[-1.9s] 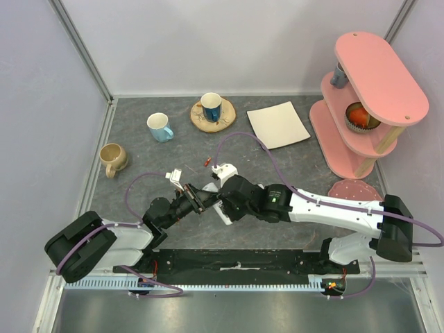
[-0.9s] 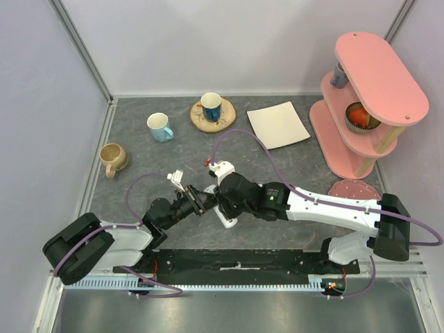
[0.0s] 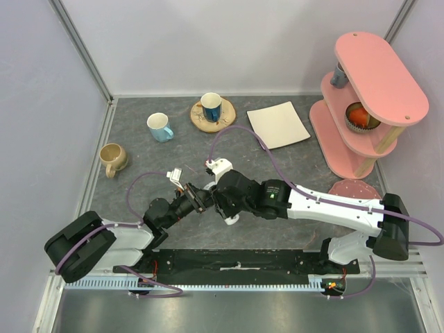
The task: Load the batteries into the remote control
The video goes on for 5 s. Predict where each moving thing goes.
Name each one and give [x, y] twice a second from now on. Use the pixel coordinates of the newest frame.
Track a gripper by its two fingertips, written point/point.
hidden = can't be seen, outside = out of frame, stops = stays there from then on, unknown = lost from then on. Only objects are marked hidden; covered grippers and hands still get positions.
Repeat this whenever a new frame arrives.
robot's right gripper: [216, 207]/[222, 203] [218, 197]/[224, 192] [238, 208]/[243, 204] [238, 213]/[243, 208] [237, 216]/[242, 211] [237, 216]/[241, 212] [238, 214]/[239, 213] [236, 213]/[236, 213] stops

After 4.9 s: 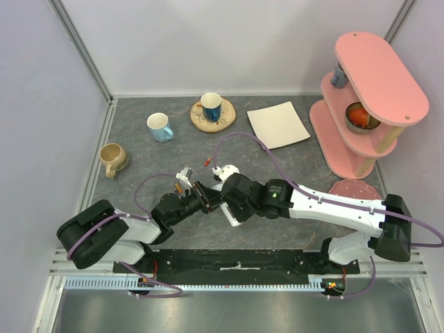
white remote control: [228, 205] [227, 204] [227, 203] [226, 204] [226, 205] [226, 202] [220, 193] [203, 189] [190, 196] [192, 203] [192, 204]
black battery: hidden [230, 210] [230, 210] [229, 211] [229, 212] hidden hidden [217, 233] [217, 226] hidden hidden
robot's left gripper: [231, 196]/[232, 194] [231, 195]/[232, 194] [231, 194]/[232, 193] [230, 194]/[231, 193] [232, 196]/[233, 195] [231, 194]/[232, 193] [222, 181]/[223, 180] [202, 175]/[203, 173] [189, 184]/[189, 184] [194, 192]/[195, 192] [193, 192]/[194, 192]
robot's right gripper: [233, 214]/[234, 213] [232, 214]/[232, 213] [230, 214]/[230, 213] [229, 214]/[229, 214] [222, 211]/[225, 210] [221, 209]/[226, 207] [221, 199]/[230, 193] [234, 206]/[245, 198] [227, 229]/[237, 219] [218, 223]/[227, 212] [218, 221]/[223, 215]

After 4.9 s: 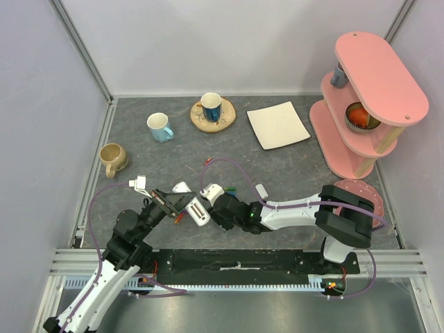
robot's right gripper: [217, 222]/[223, 214] [226, 216]/[226, 216] [243, 204]/[243, 204] [251, 203]/[251, 203] [248, 207]/[248, 207] [248, 209]/[250, 203] [242, 190]/[258, 177] [239, 192]/[260, 190] [237, 203]/[257, 204] [235, 203]/[251, 206] [237, 205]/[252, 207]

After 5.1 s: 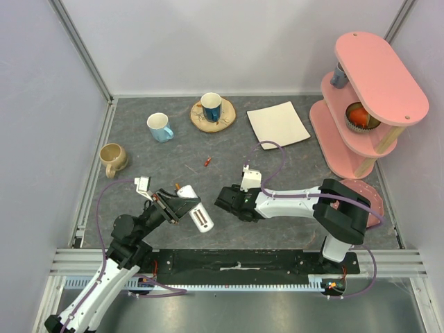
robot's right gripper: [237, 205]/[252, 207] [236, 206]/[252, 210] [238, 205]/[251, 210] [240, 204]/[250, 208] [241, 203]/[251, 206] [244, 190]/[252, 184] [240, 205]/[245, 196] [238, 204]/[242, 196] [240, 204]/[247, 193] [237, 191]/[252, 180] [241, 196]/[255, 198]

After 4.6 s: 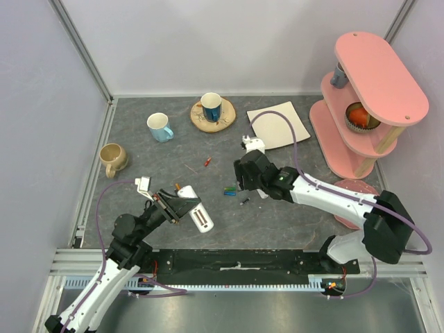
white remote control: [196, 208] [196, 208] [196, 208] [196, 208] [196, 208] [196, 208] [196, 208] [198, 206] [203, 201] [210, 196] [213, 196]
robot's left gripper: [199, 197]/[199, 198] [199, 197]/[199, 198] [199, 197]/[199, 198] [199, 197]/[199, 198] [199, 197]/[199, 198] [199, 197]/[199, 198] [199, 197]/[199, 198] [199, 197]/[199, 198] [208, 189]/[208, 189] [214, 185]/[214, 184] [217, 186]/[217, 185]
robot's right gripper: [238, 181]/[253, 178] [241, 198]/[255, 200] [240, 198]/[253, 201] [245, 199]/[251, 200] [245, 200]/[250, 199] [244, 203]/[252, 200] [245, 204]/[251, 203] [252, 204]/[252, 204] [243, 196]/[243, 196] [239, 200]/[239, 200] [228, 200]/[228, 200]

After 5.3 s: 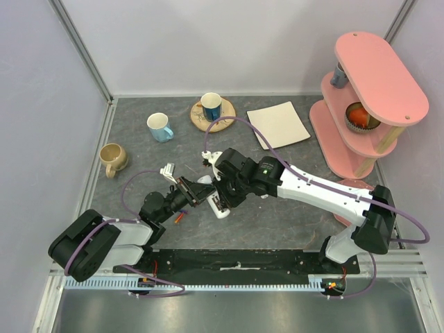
robot's left gripper: [217, 186]/[217, 185] [217, 187]/[218, 186] [218, 188]/[218, 186] [218, 188]/[218, 187] [218, 189]/[218, 188] [218, 189]/[218, 188] [218, 188]/[218, 187] [218, 188]/[218, 187] [219, 189]/[219, 188] [225, 183]/[225, 181] [227, 183]/[227, 182]
robot's right gripper: [223, 206]/[223, 206] [221, 207]/[221, 207] [222, 208]/[222, 208] [220, 206]/[220, 206] [218, 207]/[220, 206] [217, 208]/[220, 206] [214, 208]/[221, 204] [214, 202]/[221, 198] [223, 184]/[232, 178] [238, 195]/[252, 183] [237, 206]/[246, 193]

